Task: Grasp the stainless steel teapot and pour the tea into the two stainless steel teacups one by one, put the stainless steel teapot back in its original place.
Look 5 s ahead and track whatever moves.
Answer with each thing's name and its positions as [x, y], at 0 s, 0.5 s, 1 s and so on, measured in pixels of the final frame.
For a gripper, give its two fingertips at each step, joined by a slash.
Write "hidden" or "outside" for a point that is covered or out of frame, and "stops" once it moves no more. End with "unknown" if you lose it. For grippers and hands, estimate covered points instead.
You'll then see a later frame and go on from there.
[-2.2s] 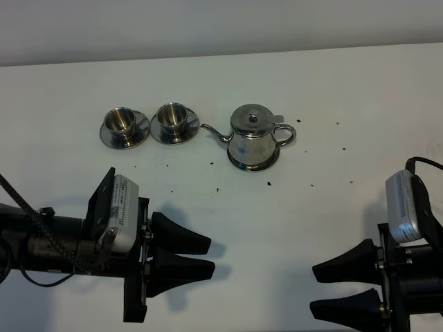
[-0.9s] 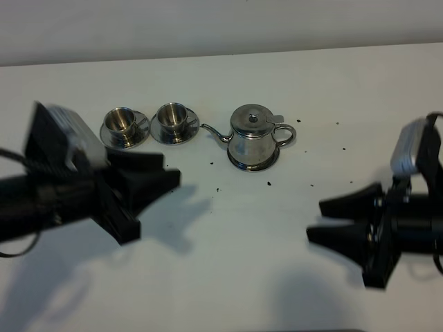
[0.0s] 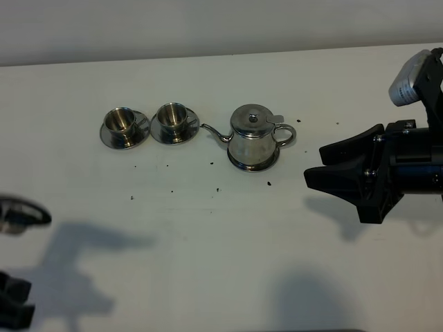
left gripper: [30, 290]/[33, 316] [7, 283]/[31, 299] [2, 308]/[24, 316] outside outside outside outside outside outside outside outside
right gripper: [320, 156]/[305, 178] [320, 156]/[305, 178] [320, 156]/[305, 178] [318, 159]/[303, 181] [316, 156]/[301, 178] [314, 129]/[299, 153] [294, 100]/[280, 128] [276, 93]/[268, 122] [275, 99]/[272, 125] [277, 103]/[276, 124] [279, 110]/[280, 129]

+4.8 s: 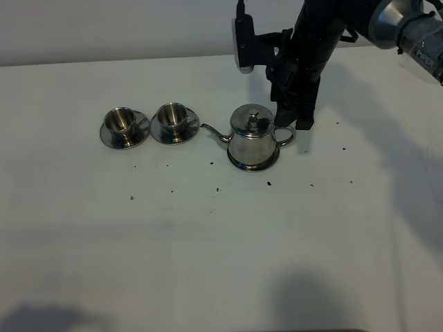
stainless steel teapot: [251, 136] [251, 136] [251, 136] [251, 136] [251, 136] [251, 136] [250, 136] [249, 134] [247, 129] [242, 119] [227, 90]
right gripper: [278, 105]/[279, 124] [281, 117]/[282, 137] [279, 113]/[280, 132] [279, 117]/[280, 135] [278, 120]/[280, 138] [277, 125]/[279, 141] [276, 130]/[278, 141] [275, 131]/[277, 137] [274, 128]/[275, 134] [269, 119]/[271, 125] [254, 91]/[255, 97]

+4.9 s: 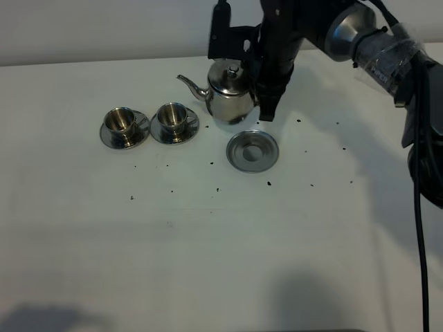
stainless steel teapot: [228, 92] [224, 79] [225, 76] [224, 79] [223, 82] [222, 78] [215, 79] [213, 77] [212, 73] stops
right gripper: [255, 93]/[256, 99] [249, 82]/[250, 88] [249, 77]/[250, 83] [248, 76]/[249, 82] [246, 75]/[247, 81] [244, 69]/[245, 75] [237, 68]/[237, 74] [234, 64]/[234, 70] [231, 59]/[232, 65] [230, 56]/[231, 62] [229, 54]/[230, 61]

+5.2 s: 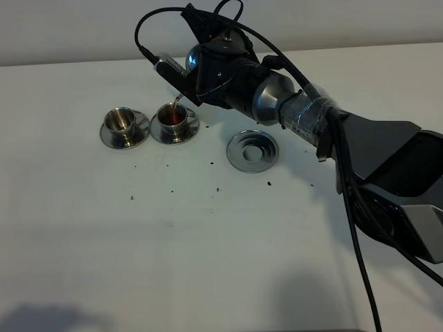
stainless steel teapot: [210, 70] [210, 70] [213, 73] [217, 77] [206, 75] [197, 93] [188, 117] [171, 120] [142, 76] [142, 70] [153, 73]
right gripper: [229, 54]/[230, 60] [229, 54]/[230, 60] [234, 62]/[235, 68] [241, 71]/[241, 78] [232, 80]/[230, 85] [222, 102]/[219, 107] [212, 127]/[209, 132] [197, 127]/[194, 132] [169, 78]/[169, 84] [169, 66]/[170, 72] [177, 64]/[179, 70]

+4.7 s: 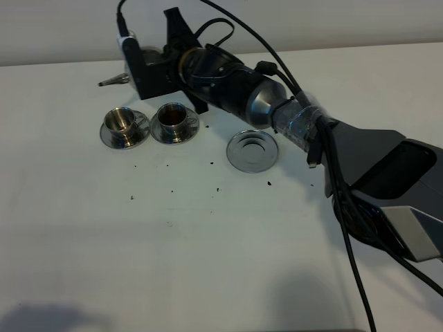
stainless steel teapot: [147, 71] [158, 75] [159, 78] [156, 79] [152, 80] [146, 79] [139, 69] [139, 67] [141, 63] stops
right gripper: [172, 64]/[174, 71] [181, 63]/[182, 69] [179, 64]/[181, 69] [175, 63]/[177, 68] [169, 62]/[171, 68] [162, 60]/[164, 66] [156, 50]/[158, 56] [156, 48]/[158, 54] [159, 45]/[161, 50] stops

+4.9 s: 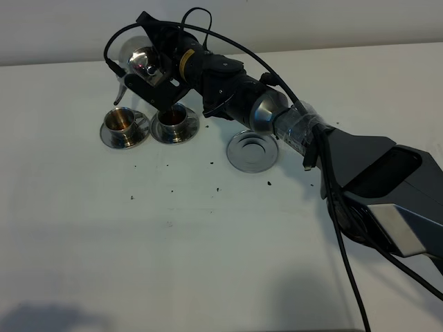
stainless steel teapot: [141, 63] [143, 67] [146, 71] [145, 69] [143, 64] [142, 63] [140, 63] [138, 62] [136, 62] stops
right gripper: [160, 44]/[162, 50] [161, 48]/[163, 54] [162, 52]/[164, 57] [161, 49]/[164, 55] [160, 45]/[162, 50] [158, 43]/[160, 49] [156, 44]/[158, 49] [154, 43]/[156, 48] [151, 42]/[153, 48] stops

